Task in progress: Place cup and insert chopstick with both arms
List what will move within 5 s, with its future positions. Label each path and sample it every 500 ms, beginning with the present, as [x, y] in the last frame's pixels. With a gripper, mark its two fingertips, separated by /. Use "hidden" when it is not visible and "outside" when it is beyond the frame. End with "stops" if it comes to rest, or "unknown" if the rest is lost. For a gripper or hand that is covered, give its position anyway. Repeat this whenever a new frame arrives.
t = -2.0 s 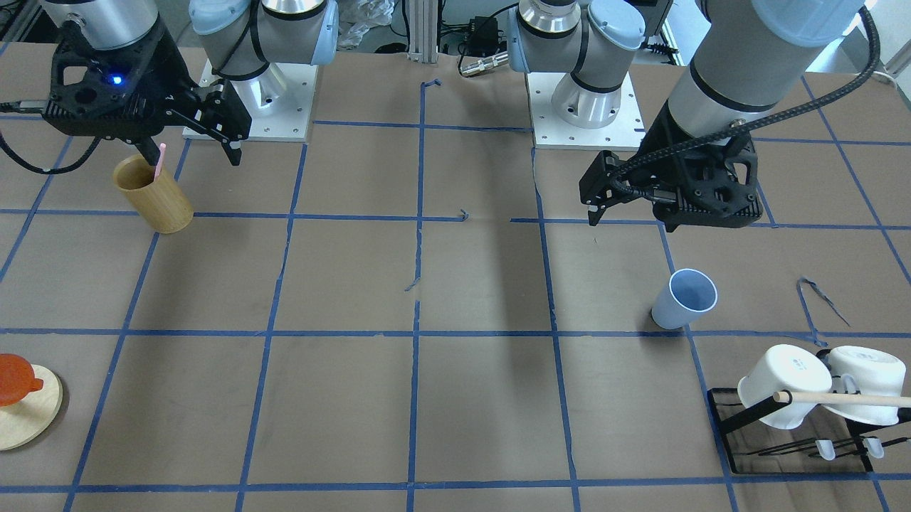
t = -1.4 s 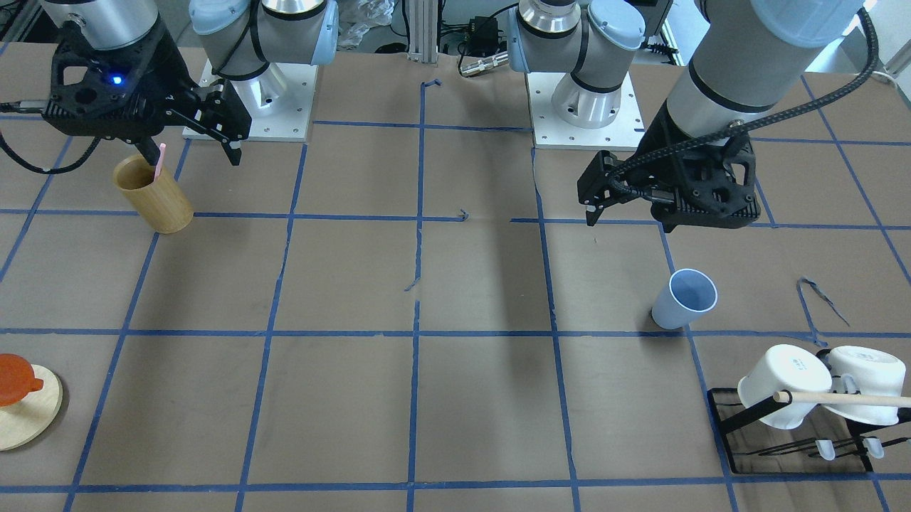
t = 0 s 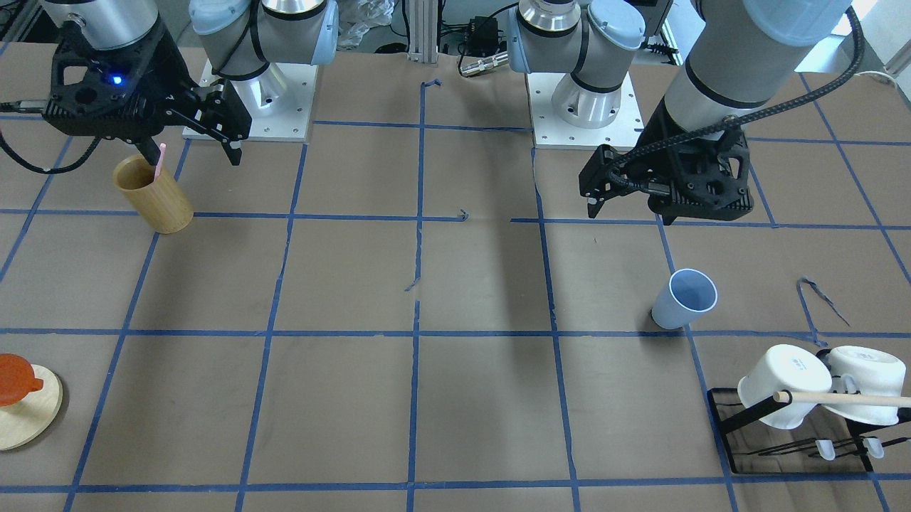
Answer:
light blue cup: [685, 299] [685, 299] [685, 299] [685, 299] [671, 301] [618, 312] [565, 323] [497, 334] [440, 342] [420, 350] [414, 350]
robot's left gripper: [661, 220]/[594, 214] [662, 241]/[597, 233] [695, 259]/[639, 253] [684, 294]/[634, 288] [672, 303]/[647, 298] [656, 308]/[653, 308] [593, 317]/[590, 316] [473, 326]/[470, 326] [418, 336]/[415, 336] [404, 344]/[401, 343] [420, 345]/[385, 338]
robot's right gripper: [235, 161]/[161, 161] [235, 161]/[161, 161] [235, 161]/[161, 161] [235, 161]/[161, 161] [218, 164]/[142, 160] [203, 164]/[127, 157] [177, 167]/[104, 159] [159, 160]/[88, 150] [167, 142]/[106, 130] [178, 155]/[134, 140] [180, 159]/[151, 148]

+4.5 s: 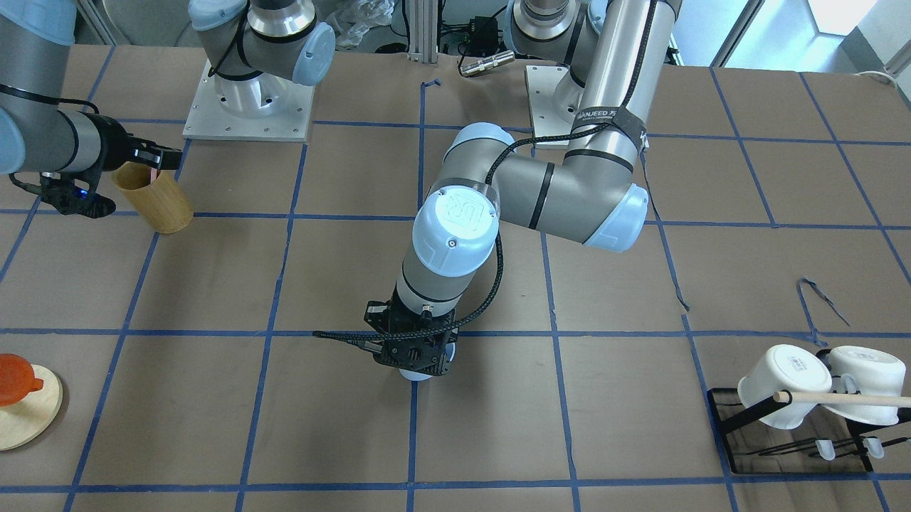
pink chopstick: [157, 179] [157, 182] [157, 185] [157, 186] [157, 186] [154, 184] [130, 158] [104, 131] [169, 164] [258, 213] [339, 263]
robot's left gripper: [404, 344]/[401, 343] [419, 345]/[386, 338] [487, 350]/[422, 339] [575, 325]/[505, 311] [613, 269]/[542, 259] [618, 264]/[548, 256] [619, 270]/[549, 262] stops
robot's right gripper: [176, 154]/[132, 139] [181, 160]/[150, 147] [172, 158]/[155, 151] [168, 155]/[158, 150] [164, 147]/[158, 144] [152, 129]/[150, 127] [125, 102]/[122, 101] [99, 72]/[95, 71] [127, 77]/[124, 76] [243, 137]/[240, 135] [347, 204]/[345, 202]

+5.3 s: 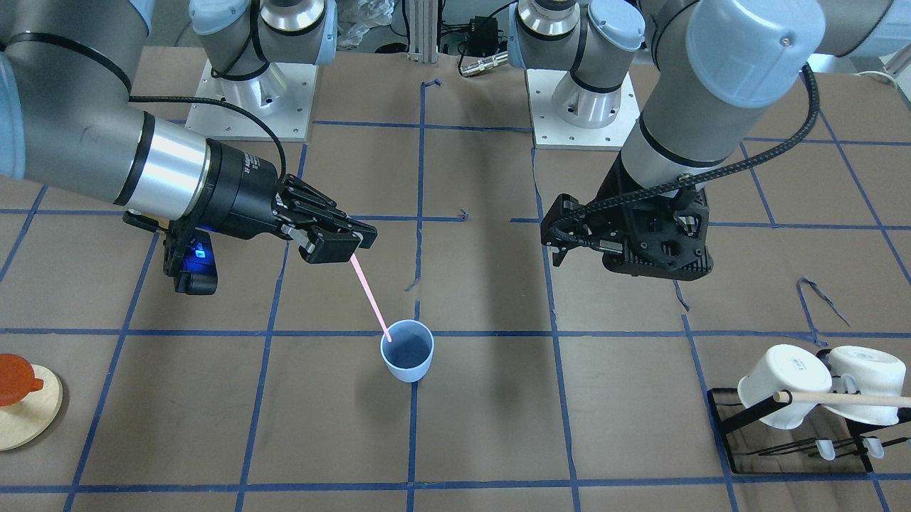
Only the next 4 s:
pink chopstick: [370, 296] [376, 304] [382, 313] [387, 320] stops
robot's left gripper: [628, 269]/[558, 260] [641, 264]/[571, 256] [647, 264]/[576, 258] [646, 263]/[575, 256] [646, 262]/[574, 256] [644, 262]/[573, 255] [641, 261]/[570, 254] stops
robot's right gripper: [373, 237]/[372, 235] [396, 252]/[394, 250] [402, 264]/[401, 261] [402, 274]/[384, 234] [372, 234]/[337, 195] [278, 189]/[207, 183] [251, 155]/[175, 161] [255, 156]/[182, 162] [247, 164]/[174, 168]

